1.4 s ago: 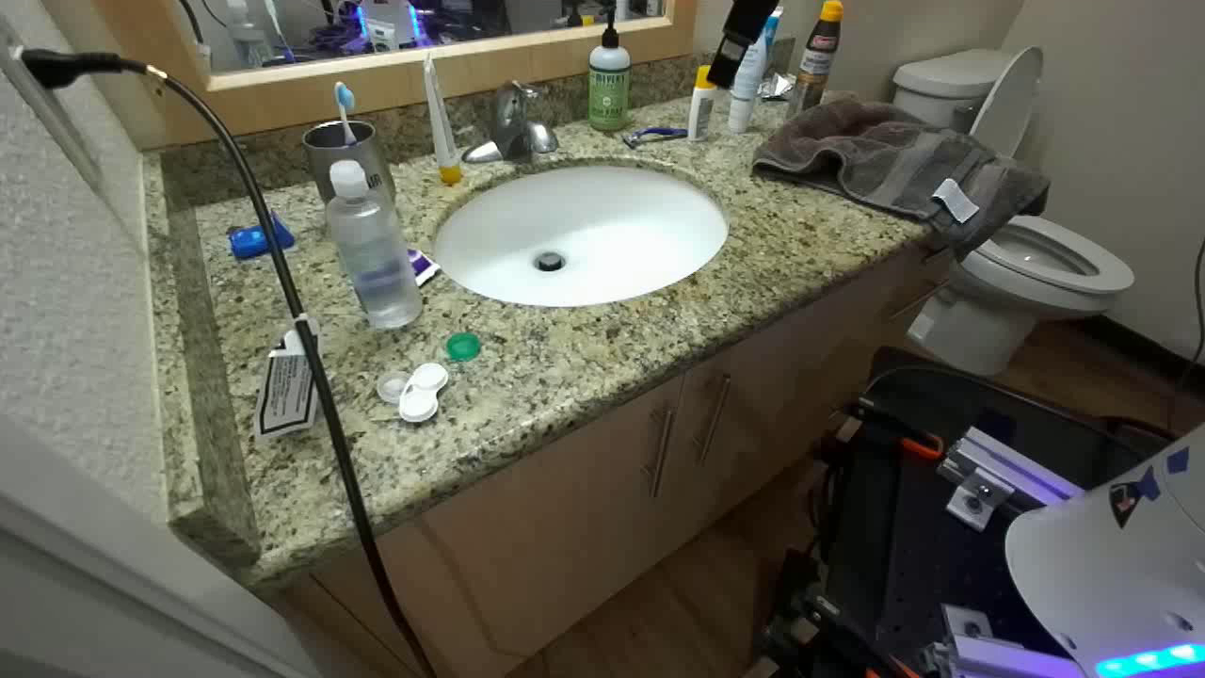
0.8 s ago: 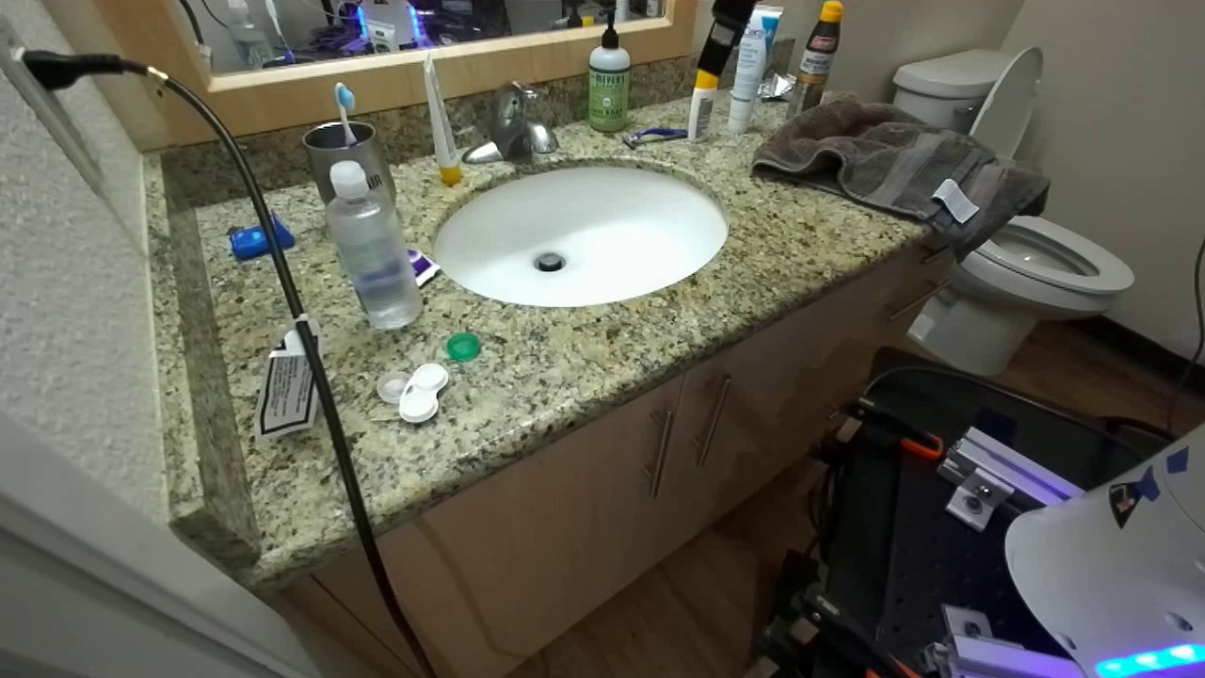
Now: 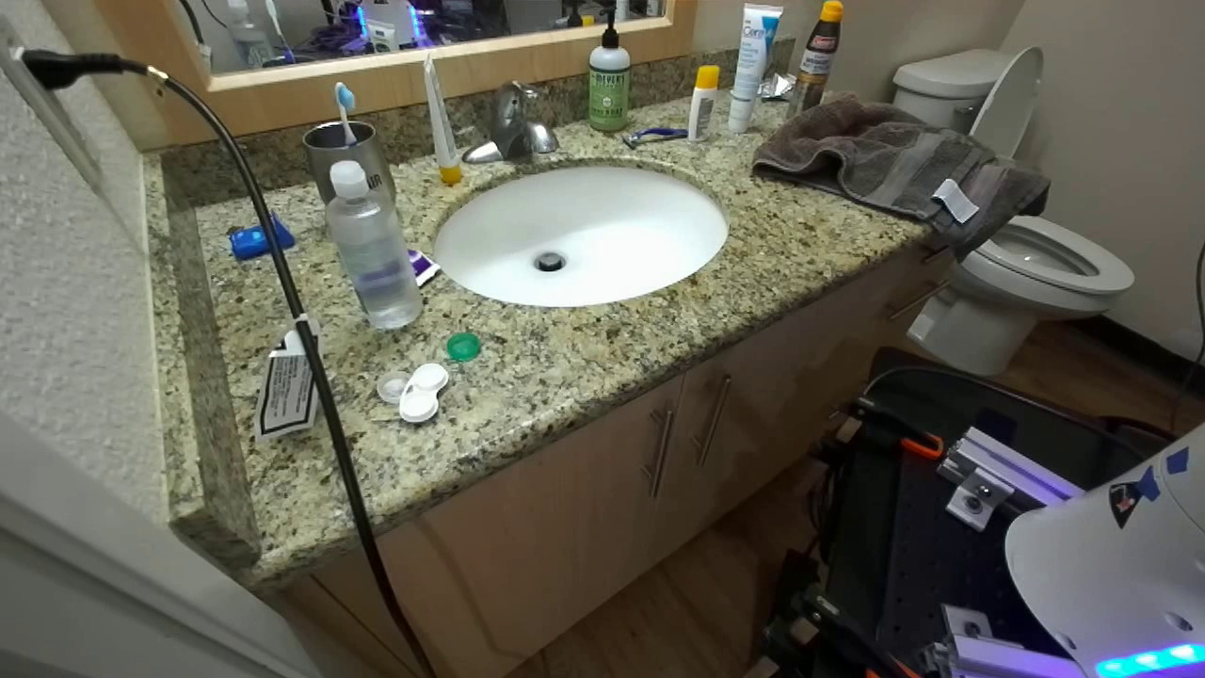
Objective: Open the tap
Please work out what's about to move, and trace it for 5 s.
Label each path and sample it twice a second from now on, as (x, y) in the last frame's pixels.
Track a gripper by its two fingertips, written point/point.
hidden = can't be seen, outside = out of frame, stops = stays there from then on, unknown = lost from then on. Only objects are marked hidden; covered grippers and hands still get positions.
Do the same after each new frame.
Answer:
gripper: outside outside outside outside outside outside outside (561, 30)/(492, 34) (551, 48)/(486, 56) (557, 78)/(499, 91) (559, 93)/(503, 108)

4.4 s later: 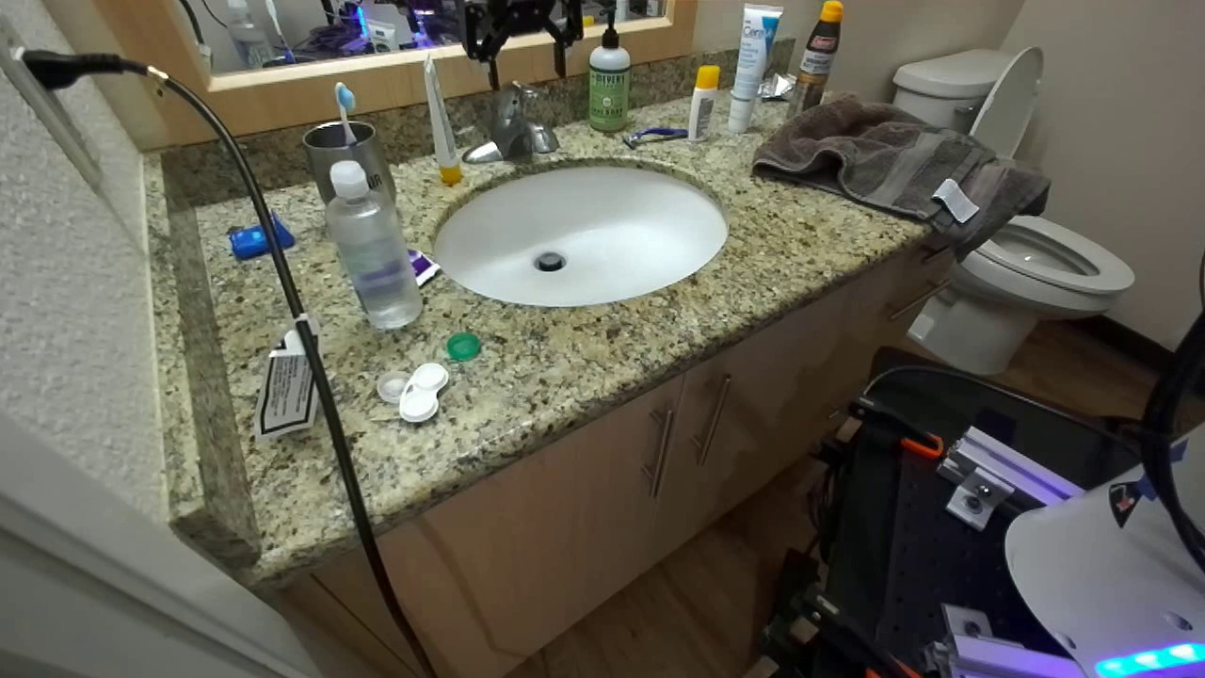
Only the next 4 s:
gripper: (557, 73)/(498, 86) (557, 85)/(500, 99) (561, 105)/(505, 120) (555, 100)/(499, 113) (549, 105)/(507, 114) (538, 103)/(520, 107) (536, 105)/(518, 107) (527, 89)/(509, 87) (521, 64)/(493, 60)

